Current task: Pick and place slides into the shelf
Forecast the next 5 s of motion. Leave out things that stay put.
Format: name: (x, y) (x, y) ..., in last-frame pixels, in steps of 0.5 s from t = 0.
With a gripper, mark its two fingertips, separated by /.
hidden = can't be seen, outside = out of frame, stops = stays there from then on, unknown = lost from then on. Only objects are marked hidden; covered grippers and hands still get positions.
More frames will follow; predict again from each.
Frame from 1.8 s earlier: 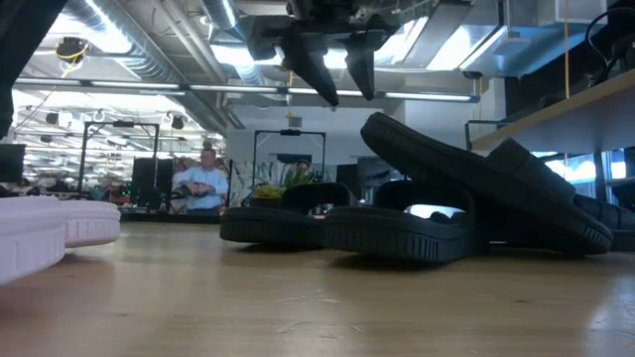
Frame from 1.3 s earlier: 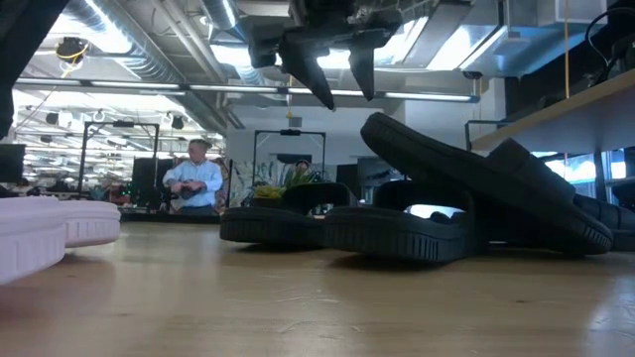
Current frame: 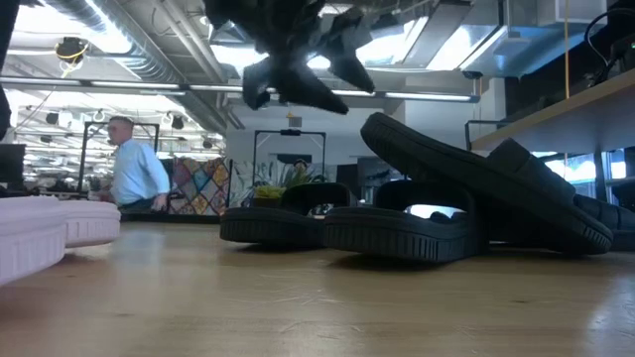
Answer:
black slide sandal: (488, 184) (488, 184) (488, 184) (489, 184) (491, 183) (493, 182) (496, 181) (501, 178) (516, 176) (538, 178) (559, 181)
robot's left gripper: (372, 91)/(347, 111) (371, 106)/(341, 129) (392, 122)/(367, 147) (395, 118)/(371, 144) (400, 110)/(378, 137) (400, 111)/(378, 136) (405, 101)/(378, 132) (401, 103)/(384, 122) (397, 107)/(389, 116) (409, 87)/(405, 93) (461, 120)/(458, 126)
robot's right gripper: (557, 135)/(577, 140) (556, 135)/(577, 140) (555, 134)/(575, 140) (526, 46)/(533, 55) outside/(536, 11) (547, 6)/(547, 20) stops

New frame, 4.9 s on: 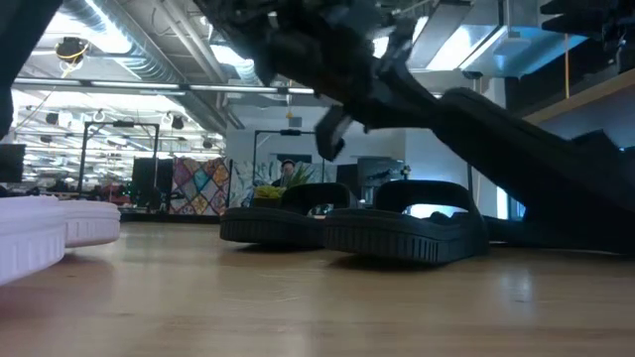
black slide sandal: (556, 178) (571, 191) (579, 200) (576, 204) (573, 208) (572, 213) (573, 218) stops
black slide sandal: (290, 216) (290, 216) (290, 216) (290, 216) (290, 216) (288, 216) (280, 216) (274, 216) (274, 216) (274, 214) (272, 202)
robot's left gripper: (444, 115)/(441, 120) (498, 157)/(495, 163) (482, 176)/(477, 187) (481, 176)/(475, 190) (482, 171)/(473, 193) (460, 183)/(448, 206) (422, 166)/(409, 182) (348, 145)/(334, 150) (305, 162)/(290, 163) (299, 185)/(282, 195) (311, 192)/(300, 205)

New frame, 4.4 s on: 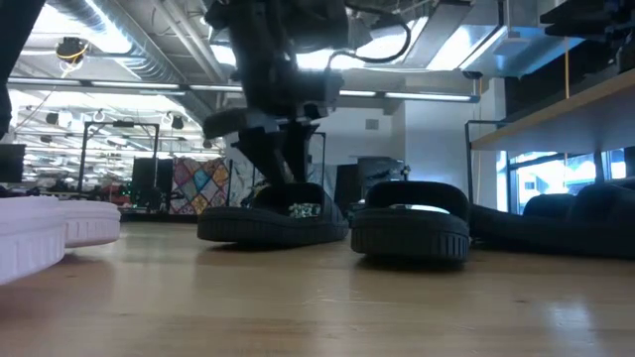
black slide sandal: (274, 216) (273, 205) (271, 193) (270, 181) (300, 102) (349, 78) (415, 109) (474, 143) (473, 147) (475, 170) (476, 188)
robot's left gripper: (301, 185)/(282, 194) (313, 190)/(301, 204) (312, 195)/(309, 198) (301, 175)/(301, 175) (329, 77)/(328, 77) (375, 48)/(375, 48) (455, 73)/(455, 73) (486, 115)/(485, 116) (488, 115)/(483, 120) (489, 115)/(474, 130) (458, 58)/(450, 65)

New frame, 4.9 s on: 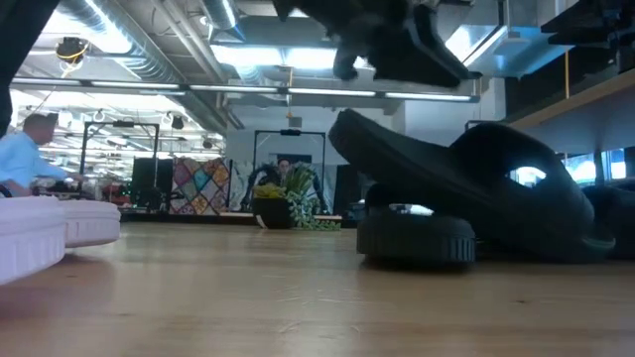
black slide sandal: (417, 226) (417, 226) (417, 226) (417, 226) (417, 226) (417, 226) (417, 226) (417, 226) (417, 226) (422, 226) (430, 227)
robot's left gripper: (466, 75)/(458, 82) (358, 74)/(336, 84) (338, 71)/(312, 83) (337, 22)/(317, 10) (203, 35)/outside (333, 71)/(356, 27) (343, 85)/(364, 48) (335, 94)/(357, 57) (318, 127)/(342, 96) (320, 169)/(346, 138) (333, 156)/(361, 120)

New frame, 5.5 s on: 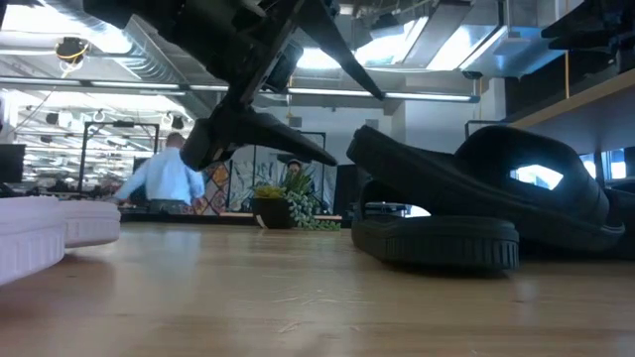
black slide sandal: (490, 189) (490, 189) (496, 180) (525, 136) (547, 112) (549, 131) (577, 139) (595, 162) (613, 184) (620, 193) (611, 202)
robot's left gripper: (335, 161)/(378, 103) (346, 182)/(390, 123) (364, 175)/(396, 130) (410, 113)/(416, 100) (427, 93)/(434, 82) (435, 108)/(442, 98) (459, 111)/(466, 100) (549, 146)/(558, 135) (537, 182)/(554, 164) (540, 180)/(572, 142) (521, 184)/(563, 135)

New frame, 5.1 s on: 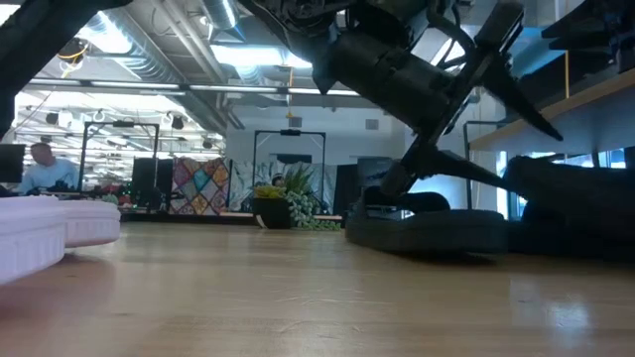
black slide sandal: (609, 204) (597, 225) (597, 225) (597, 225) (597, 225) (597, 225) (597, 225) (598, 225) (609, 230) (619, 233) (615, 230)
black slide sandal: (424, 222) (400, 222) (390, 220) stops
robot's left gripper: (517, 187)/(558, 140) (474, 224)/(520, 190) (455, 191)/(495, 166) (465, 139)/(502, 128) (494, 144)/(532, 134) (521, 161)/(566, 154) (524, 180)/(569, 175) (539, 183)/(588, 178) (557, 196)/(613, 193) (557, 225)/(610, 234) (532, 214)/(579, 211)

